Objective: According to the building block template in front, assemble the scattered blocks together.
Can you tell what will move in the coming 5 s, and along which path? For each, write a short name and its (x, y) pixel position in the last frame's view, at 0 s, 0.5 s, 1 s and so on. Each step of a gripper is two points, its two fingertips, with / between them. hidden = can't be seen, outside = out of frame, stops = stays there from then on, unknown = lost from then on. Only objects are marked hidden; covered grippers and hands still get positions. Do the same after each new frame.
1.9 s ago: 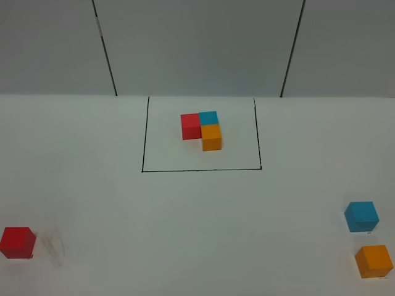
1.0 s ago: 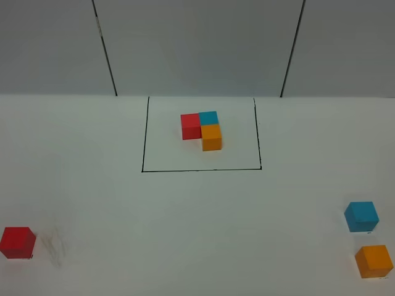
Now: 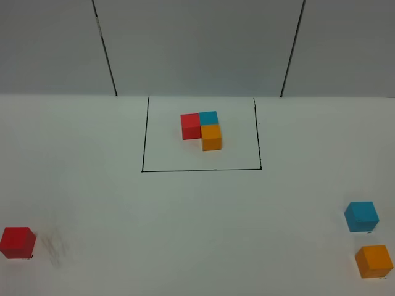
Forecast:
left gripper: outside outside outside outside outside (5, 228)/(0, 229) (13, 230)/(0, 231) (24, 232)/(0, 233) (34, 236)/(0, 238) (38, 246)/(0, 247) (33, 248)/(0, 248)

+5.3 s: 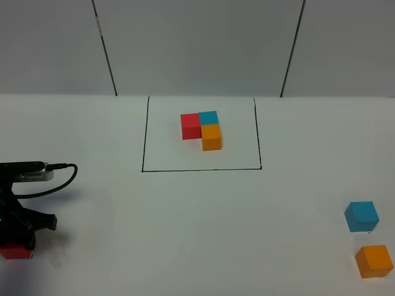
red cube: (17, 243) (17, 243) (8, 223) (33, 199) (100, 160) (152, 154) (164, 178) (173, 186) (178, 192) (179, 196) (179, 197)
left gripper: (31, 249)/(0, 249) (31, 249)/(0, 249) (22, 229)/(0, 229) (45, 207)/(17, 194) (91, 186)/(94, 154) (147, 173)/(147, 144) (160, 196)/(161, 168) (169, 205)/(171, 177) (175, 211)/(176, 183) (176, 216)/(177, 187) (178, 217)/(177, 187)

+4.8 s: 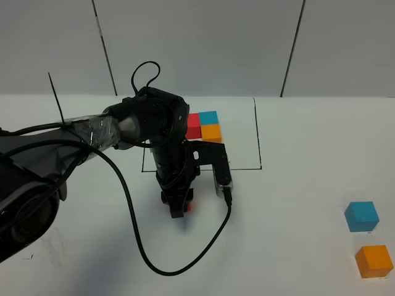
left gripper: (178, 216)/(177, 187) (178, 217)/(177, 187) (177, 213)/(175, 180) (186, 176)/(179, 153) (198, 128)/(185, 121) (137, 96)/(121, 91) (41, 98)/(23, 93) outside outside outside outside

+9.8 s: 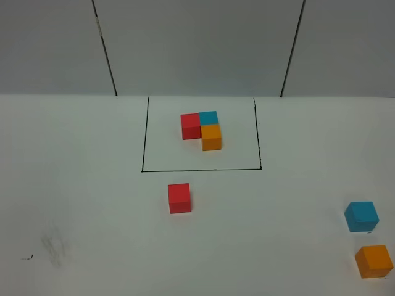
right gripper: outside outside (391, 217)/(394, 217) (377, 191)/(394, 191) (362, 192)/(394, 191) (346, 202)/(394, 200) (338, 211)/(392, 211) (337, 219)/(390, 220) (339, 222)/(387, 223) (342, 221)/(384, 223) (347, 223)/(380, 223)

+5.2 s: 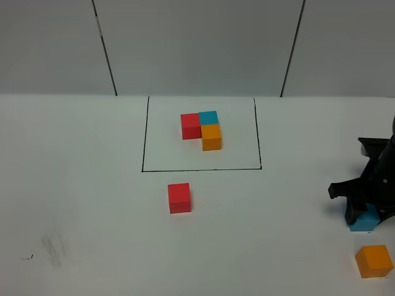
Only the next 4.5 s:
blue cube: (362, 216) (362, 216) (365, 210) (352, 185) (296, 183) (266, 172) (239, 169) (230, 182) (224, 187) (217, 196)
right gripper: (349, 224)/(378, 223) (349, 223)/(378, 222) (352, 216)/(381, 215) (341, 195)/(370, 183) (293, 197)/(304, 176) (273, 195)/(270, 167) (246, 190)/(241, 162) (237, 202)/(232, 174) (230, 205)/(226, 178) (223, 214)/(220, 186)

